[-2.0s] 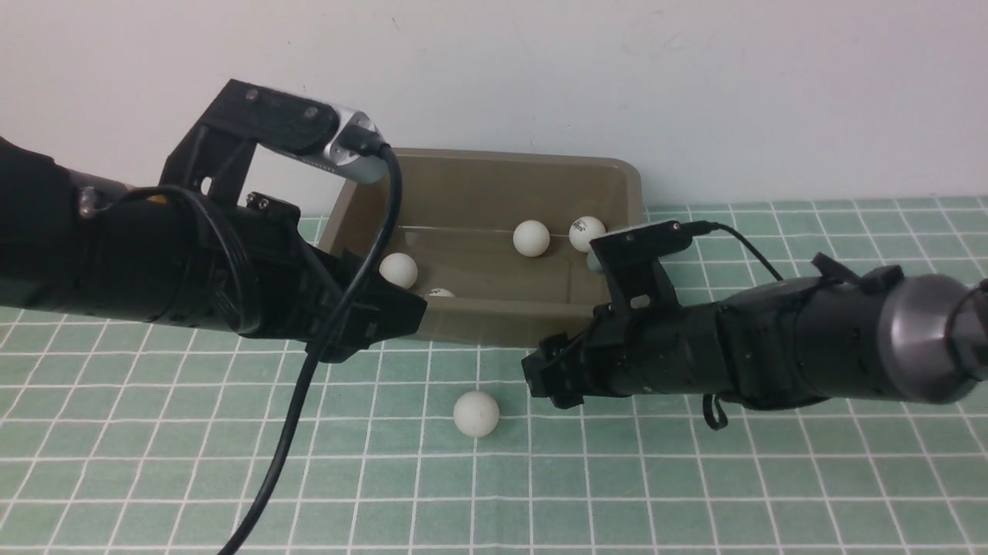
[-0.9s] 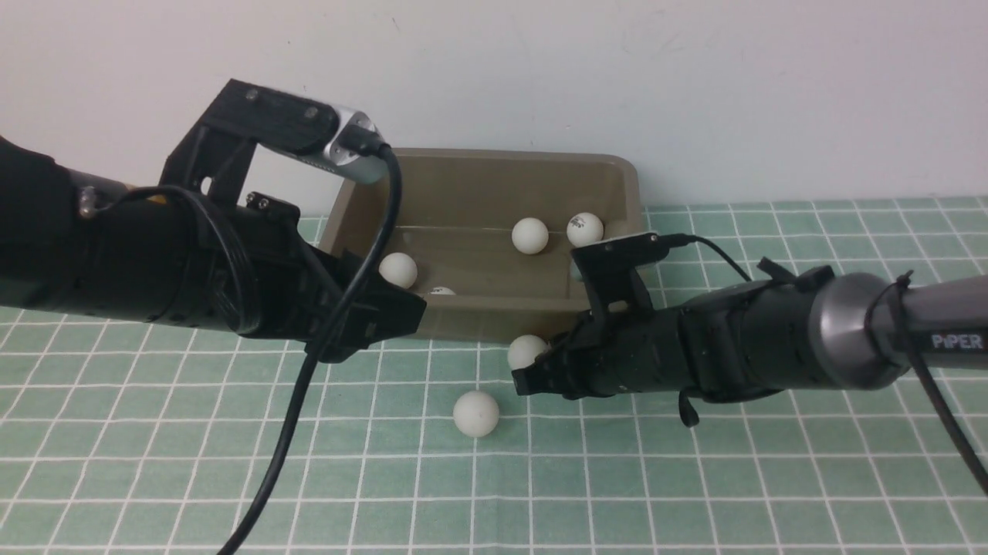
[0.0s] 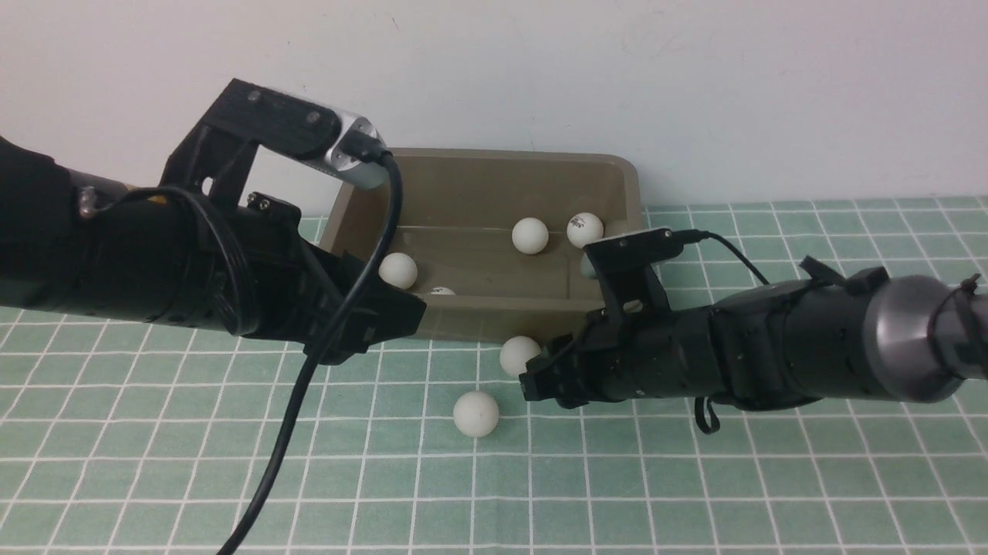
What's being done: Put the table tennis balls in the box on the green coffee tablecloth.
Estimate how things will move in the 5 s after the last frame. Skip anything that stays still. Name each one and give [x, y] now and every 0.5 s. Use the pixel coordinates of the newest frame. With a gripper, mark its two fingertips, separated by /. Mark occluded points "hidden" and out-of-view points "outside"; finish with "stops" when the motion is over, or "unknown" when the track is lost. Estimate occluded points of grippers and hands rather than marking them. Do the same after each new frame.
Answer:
white table tennis ball: [520, 358] hidden hidden hidden hidden hidden hidden hidden hidden hidden [653, 433]
olive-brown plastic box: [483, 248] [483, 248] [483, 247] [483, 245] [483, 245] [483, 245] [480, 247] [522, 279] [537, 284] stops
robot's right gripper: [496, 348]/[547, 331] [494, 383]/[541, 367] [483, 358]/[530, 343] [491, 363]/[538, 347] [494, 352]/[540, 338] [489, 354]/[531, 341] [491, 354]/[523, 343] [535, 392]/[568, 377] [572, 388]/[607, 370] [607, 436]/[641, 416] [632, 408]/[668, 385]

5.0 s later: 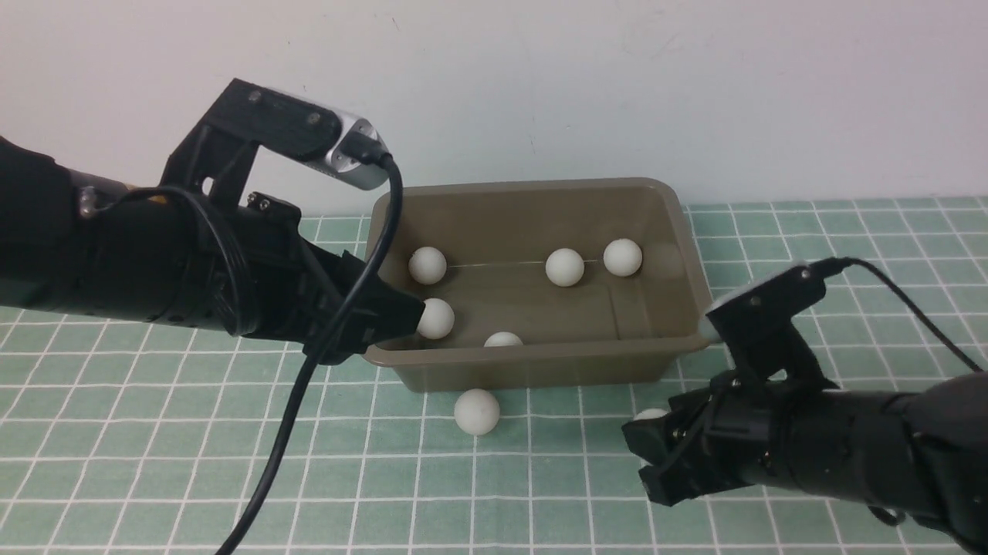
white table tennis ball: [653, 433] [633, 342] [581, 292] [570, 323] [567, 299] [567, 294] [562, 296] [557, 296] [554, 294] [543, 290] [540, 282]
olive-brown plastic box: [537, 284] [537, 284] [537, 284] [537, 284] [537, 284] [537, 284] [537, 284] [537, 284] [533, 282] [517, 276] [517, 265]
robot's left gripper: [363, 286]/[412, 314] [363, 286]/[412, 314] [363, 286]/[412, 314] [368, 311]/[413, 342] [370, 335]/[414, 368] [388, 364]/[430, 394] [463, 447]/[498, 464] [456, 391]/[491, 403] [457, 356]/[492, 369] [486, 350]/[521, 359] [509, 338]/[542, 350]
robot's right gripper: [632, 408]/[668, 385] [582, 280]/[620, 259] [546, 270]/[583, 252] [553, 202]/[605, 177] [641, 202]/[696, 173] [638, 407]/[679, 371] [651, 427]/[692, 390] [661, 416]/[704, 381] stops

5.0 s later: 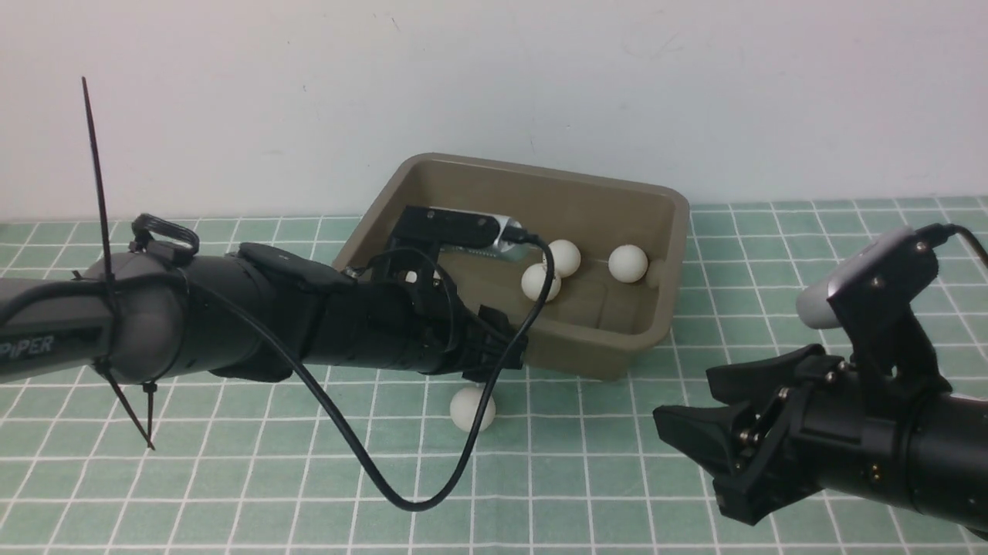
white table tennis ball: [472, 409] [473, 409] [474, 410] [476, 410] [488, 415] [483, 422] [483, 410] [480, 395] [490, 382] [500, 369] [503, 272]
white table tennis ball: [540, 282] [543, 272] [545, 262] [551, 270] stops
robot's left gripper: [509, 338]/[542, 350] [473, 406]/[506, 419] [439, 403]/[484, 421] [461, 394]/[509, 410] [484, 383]/[515, 392] [496, 385]/[505, 388] [484, 356]/[530, 379] [438, 365]/[487, 383] [461, 374]/[509, 393] [470, 387]/[501, 401] [506, 284]/[537, 309]
robot's right gripper: [660, 416]/[703, 381] [660, 416]/[703, 381] [661, 415]/[704, 380] [668, 408]/[712, 374] [670, 405]/[715, 372] [678, 397]/[724, 365] [686, 391]/[732, 358] [693, 385]/[739, 354] [693, 384]/[740, 353] [696, 381]/[741, 353] [703, 376]/[745, 350]

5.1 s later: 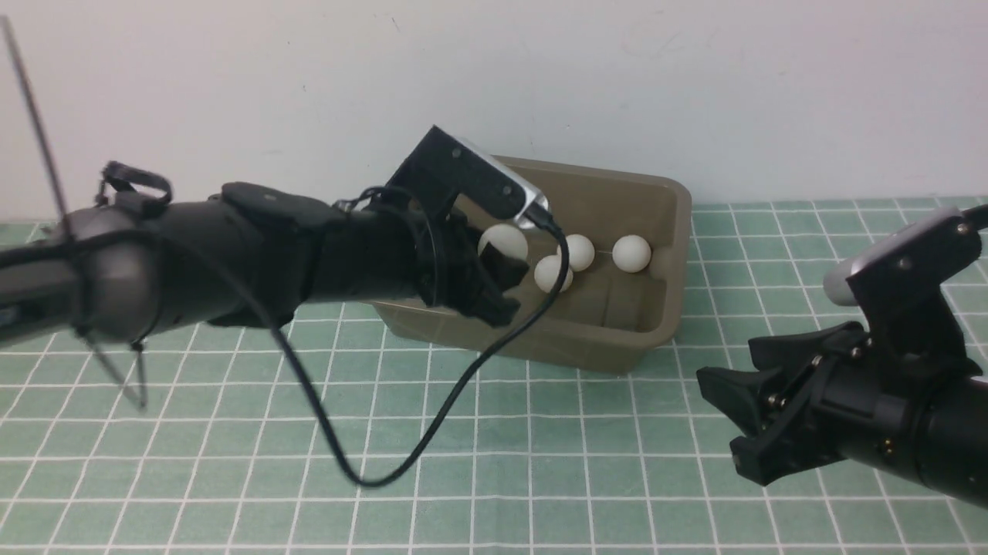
robot's left gripper: [493, 255]/[524, 280] [447, 164]/[503, 193] [478, 225]/[520, 261] [377, 340]/[421, 369] [296, 256]/[344, 284] [287, 189]/[338, 215] [217, 155]/[272, 189] outside/[60, 380] [6, 488]/[76, 501] outside outside
robot's right gripper: [704, 376]/[746, 349] [719, 365]/[762, 336] [743, 349]/[788, 319] [743, 349]/[788, 320] [744, 347]/[792, 331] stops

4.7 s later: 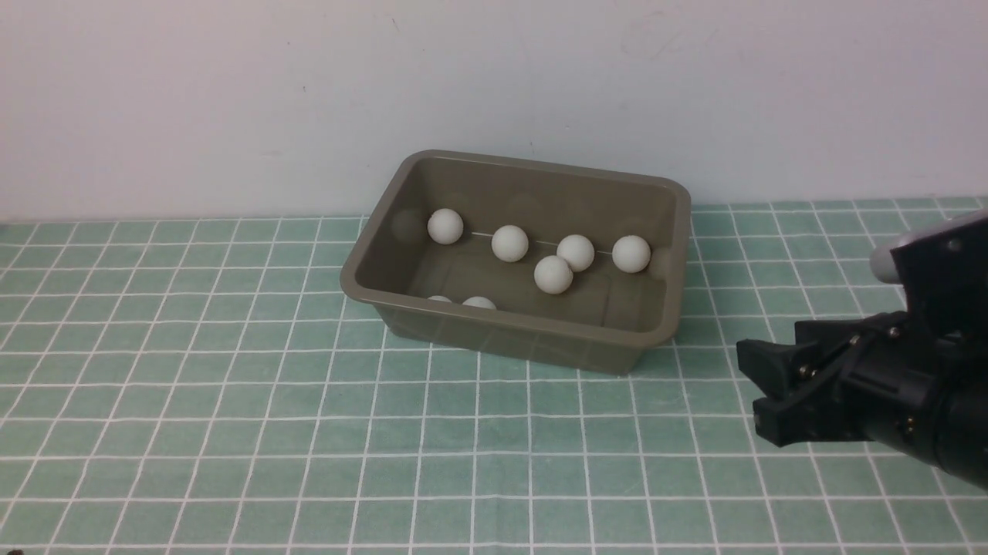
robot's right gripper: [740, 349]/[788, 331] [740, 349]/[788, 331] [740, 349]/[788, 331] [740, 349]/[788, 331] [882, 270]/[946, 242] outside outside outside stops

